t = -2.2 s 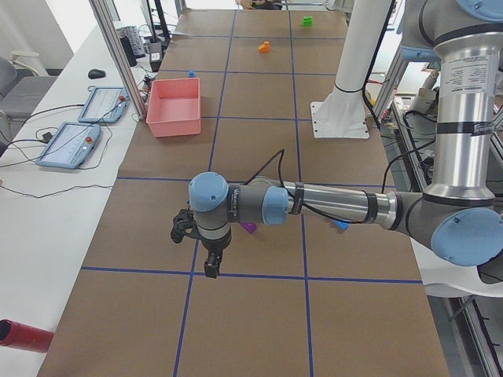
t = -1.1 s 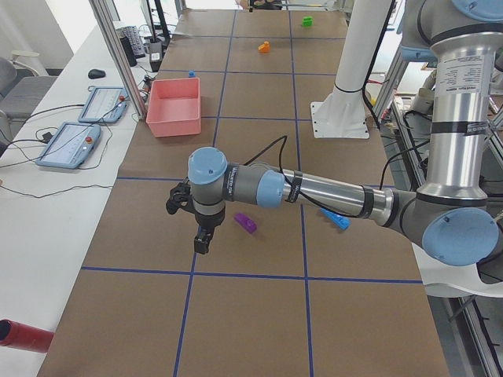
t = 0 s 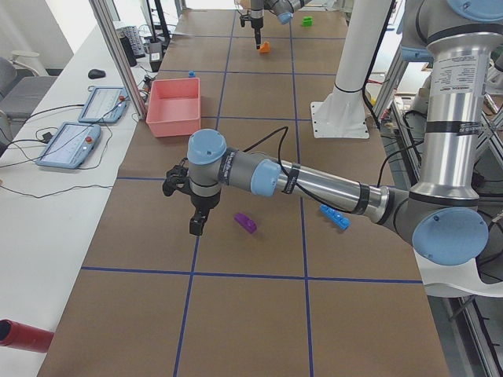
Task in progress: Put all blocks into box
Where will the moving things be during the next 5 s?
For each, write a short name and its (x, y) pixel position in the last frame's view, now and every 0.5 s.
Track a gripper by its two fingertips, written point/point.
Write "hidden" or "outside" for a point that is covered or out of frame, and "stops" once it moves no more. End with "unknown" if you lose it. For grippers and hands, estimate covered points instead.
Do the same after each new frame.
orange block: (264, 47) (264, 47) (263, 45) (261, 42) (246, 29) (230, 28) (215, 33) (200, 42) (191, 48) (184, 56) (179, 71)
purple block: (245, 222) (245, 222) (245, 222) (245, 222) (245, 222) (245, 222) (245, 222) (245, 222) (245, 224) (247, 220) (246, 201)
robot's left gripper: (199, 233)/(210, 209) (198, 232)/(210, 208) (199, 230)/(210, 206) (206, 226)/(217, 203) (222, 226)/(236, 207) (235, 223)/(248, 207) (236, 228)/(250, 212) (235, 234)/(248, 218) (239, 232)/(249, 219) (243, 227)/(247, 220) (247, 208)/(251, 201)
robot's right gripper: (258, 52)/(257, 45) (265, 51)/(264, 45) (265, 52)/(264, 50) (261, 46)/(261, 44) (246, 33)/(247, 31) (230, 29)/(231, 27) (216, 39)/(218, 37) (197, 49)/(200, 47) (194, 53)/(195, 50) (186, 57)/(187, 55) (178, 75)/(179, 72)

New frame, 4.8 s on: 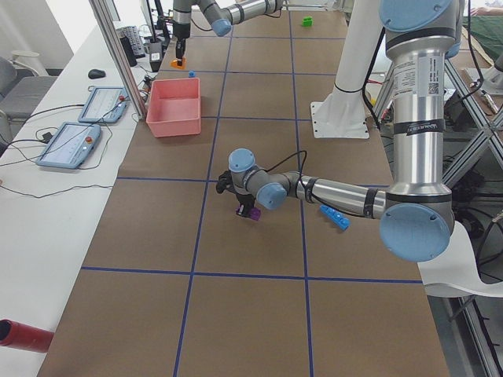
orange block: (178, 63) (179, 85) (181, 106) (181, 111) stops
purple block: (250, 212) (239, 182) (228, 151) (208, 127) (186, 103) (169, 90) (165, 97) (165, 98) (166, 101) (169, 107) (172, 113)
robot's left gripper: (247, 217)/(251, 210) (239, 186)/(242, 179) (225, 150)/(227, 143) (206, 106)/(206, 99) (185, 93)/(184, 86) (170, 95)/(169, 88) (168, 101)/(167, 95) (168, 103)/(167, 97) (168, 104)/(168, 96) (170, 98)/(168, 82) (183, 108)/(185, 93)
robot's right gripper: (180, 66)/(181, 64) (174, 85)/(175, 82) (173, 85)/(174, 77) (183, 65)/(183, 55) (195, 57)/(191, 46) (197, 64)/(193, 54) (194, 77)/(191, 67) (194, 82)/(192, 73) (193, 81)/(192, 77) (183, 69)/(183, 66) (171, 61)/(171, 58)

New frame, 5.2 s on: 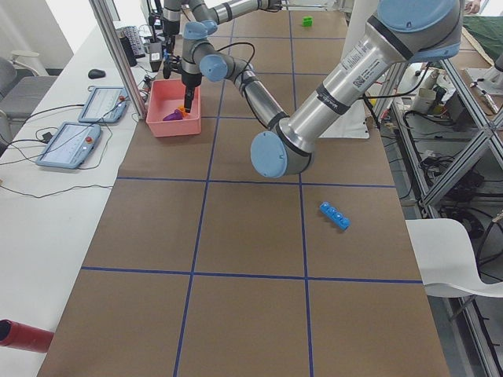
small blue block: hidden (173, 75) (176, 82) (181, 93) stops
long blue block: (334, 216) (334, 216) (334, 216) (334, 216) (334, 216) (334, 216) (334, 216) (335, 215) (336, 209) (327, 189) (313, 165)
robot's left gripper: (199, 125)/(204, 110) (234, 158)/(240, 143) (269, 181)/(276, 165) (299, 195)/(306, 179) (319, 207)/(326, 191) (329, 213)/(335, 197) (331, 219)/(338, 204) (334, 221)/(339, 209) (336, 215)/(338, 209) (336, 195)/(338, 189) (321, 172)/(322, 164)
robot's right gripper: (170, 64)/(171, 61) (175, 83)/(176, 79) (178, 90)/(178, 86) (174, 86)/(176, 78) (176, 68)/(180, 60) (192, 51)/(194, 41) (207, 40)/(206, 30) (213, 31)/(211, 21) (218, 20)/(215, 10) (241, 16)/(236, 9) (263, 20)/(258, 14)

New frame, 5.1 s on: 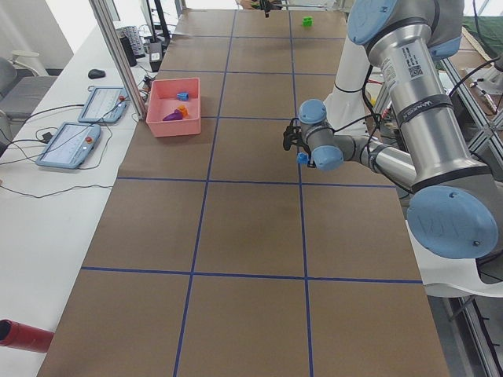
orange block: (182, 112) (182, 112) (182, 112) (182, 112) (182, 112) (182, 111) (186, 111) (191, 110) stops
long blue block: (311, 161) (267, 132) (222, 102) (178, 73) (166, 78) (157, 84) (162, 96) (167, 107) stops
green block: (307, 21) (307, 21) (307, 21) (307, 21) (307, 21) (307, 21) (307, 21) (307, 21) (300, 18) (289, 11) (276, 6)
robot's left gripper: (315, 167)/(316, 160) (268, 142)/(270, 134) (222, 105)/(223, 98) (179, 78)/(179, 72) (163, 83)/(163, 77) (158, 89)/(158, 83) (162, 92)/(162, 86) (162, 96)/(162, 86) (163, 96)/(163, 81) (164, 88)/(165, 73) (175, 99)/(175, 83)
robot's right gripper: (266, 21)/(261, 14) (278, 20)/(273, 13) (284, 17)/(278, 12) (290, 18)/(285, 13) (295, 21)/(290, 17) (305, 23)/(301, 19) (311, 24)/(307, 19) (308, 25)/(304, 20) (308, 25)/(306, 23) (301, 22)/(299, 20) (277, 9)/(276, 7)

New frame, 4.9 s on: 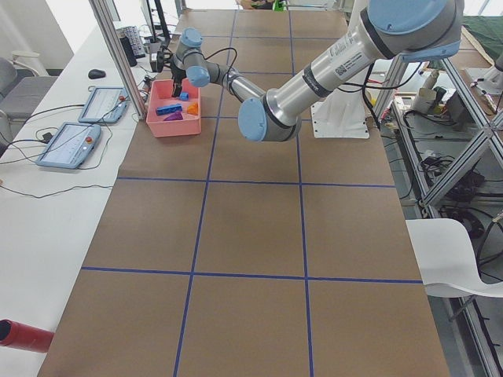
green block: (278, 6) (254, 10) (229, 14) (204, 26) (182, 60) (183, 74) (185, 89) (186, 101) stops
robot's left gripper: (173, 96)/(174, 80) (181, 126)/(182, 109) (181, 161)/(186, 143) (184, 203)/(196, 185) (189, 226)/(204, 207) (194, 241)/(211, 222) (200, 254)/(216, 234) (201, 261)/(216, 240) (201, 266)/(216, 244) (214, 280)/(226, 254) (228, 287)/(237, 259)
robot's right gripper: (281, 11)/(279, 9) outside (224, 1)/outside (200, 38)/(200, 35) (182, 63)/(182, 60) (177, 79)/(178, 75) (174, 77)/(175, 70) (181, 48)/(179, 39) (209, 25)/(207, 18) (236, 13)/(235, 7) (251, 8)/(251, 3)

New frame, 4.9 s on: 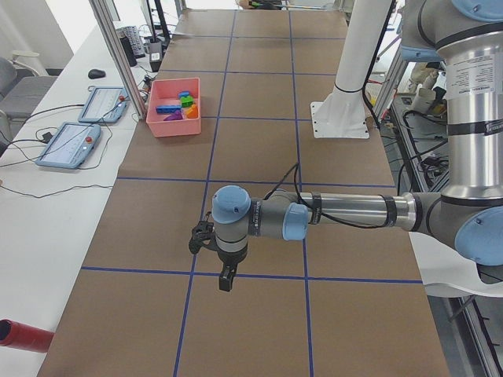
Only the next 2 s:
robot's left gripper: (228, 287)/(237, 259) (217, 279)/(227, 252) (195, 268)/(206, 241) stops

